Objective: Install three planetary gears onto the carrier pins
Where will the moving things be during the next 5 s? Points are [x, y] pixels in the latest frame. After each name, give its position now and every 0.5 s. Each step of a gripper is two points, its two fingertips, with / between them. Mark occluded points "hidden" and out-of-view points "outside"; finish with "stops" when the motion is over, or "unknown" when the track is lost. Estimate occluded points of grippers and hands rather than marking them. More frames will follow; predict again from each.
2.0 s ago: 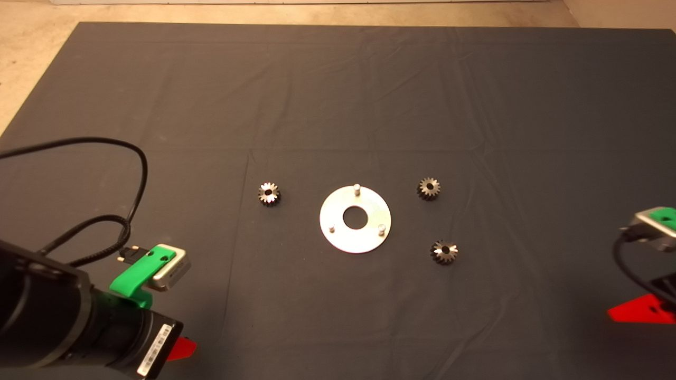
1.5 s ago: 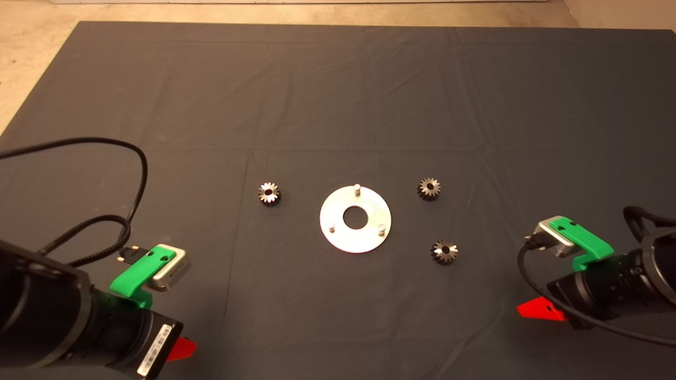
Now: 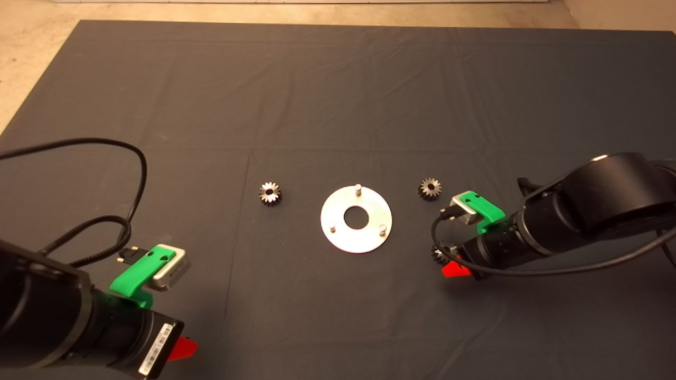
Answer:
robot's right gripper: [446, 269]/[473, 256] [437, 265]/[463, 251] [438, 266]/[463, 250] [442, 260]/[466, 242] [441, 265]/[465, 248] [440, 260]/[463, 243] [438, 259]/[459, 243] [440, 261]/[457, 248] [442, 260]/[455, 250] [441, 260]/[454, 250] [436, 263]/[446, 255]

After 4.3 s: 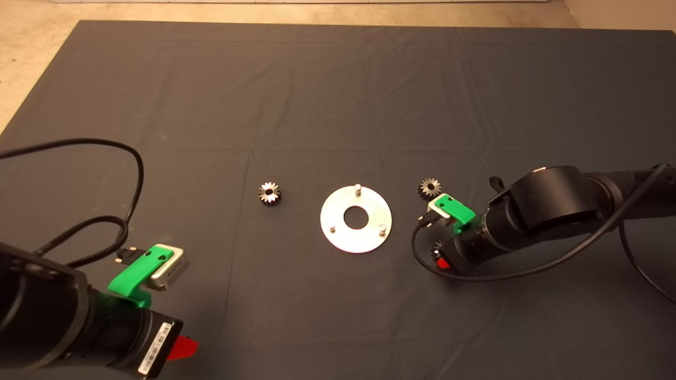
small steel gear: [444, 252] [440, 250] [435, 242] [424, 237] [399, 238] [389, 236] [387, 227] stops
robot's right gripper: [442, 260]/[454, 250] [439, 260]/[449, 252] [435, 243]/[445, 235] [423, 244]/[432, 235] [401, 249]/[410, 239] [392, 246]/[401, 236] [388, 235]/[398, 226] stops

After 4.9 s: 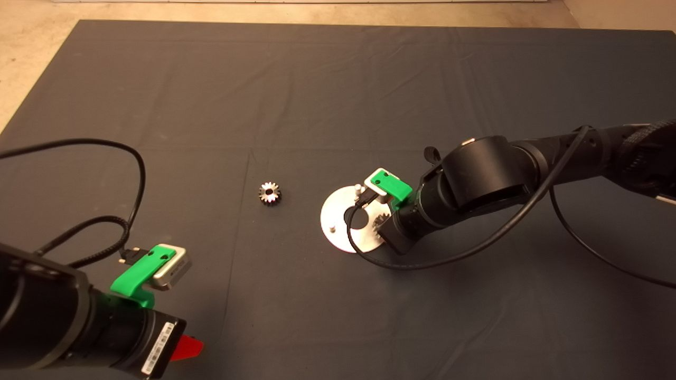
robot's right gripper: [386, 235]/[395, 226] [382, 232]/[391, 224] [379, 233]/[389, 224] [379, 233]/[389, 224] [379, 233]/[390, 223] [380, 230]/[394, 218] [411, 210]/[430, 197] [422, 201]/[445, 186] [426, 193]/[452, 179] [420, 189]/[446, 177] [421, 189]/[446, 177]

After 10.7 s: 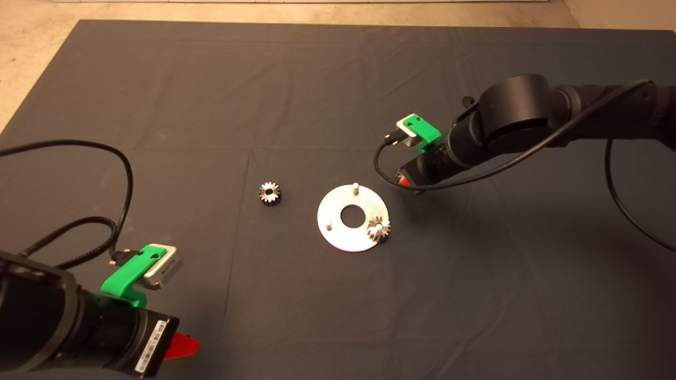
small steel gear: [408, 176] [376, 186] [365, 188] [357, 183] [356, 182] [359, 182] [356, 183] stops
robot's right gripper: [404, 181]/[415, 175] [366, 193]/[376, 185] [367, 191]/[377, 183] [352, 187]/[362, 180] [360, 187]/[371, 179] [361, 184]/[371, 177] [357, 186]/[367, 178] stops

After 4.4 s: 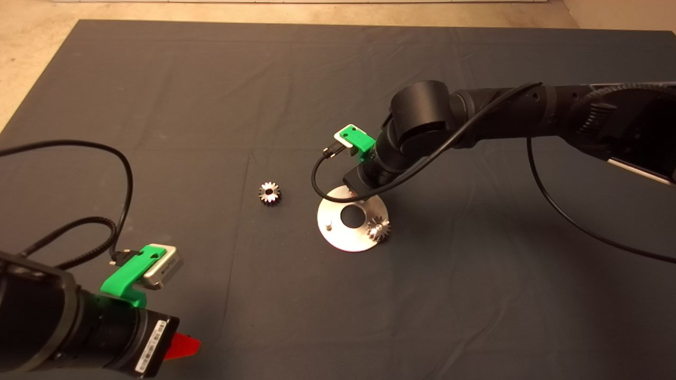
robot's right gripper: [357, 190]/[367, 182] [356, 189]/[366, 182] [355, 189]/[365, 181] [354, 188]/[365, 181] [354, 189]/[364, 182] [354, 189]/[365, 181] [354, 189]/[365, 181] [352, 190]/[366, 180] [350, 192]/[369, 178] [361, 187]/[384, 169] [504, 226]/[531, 210]

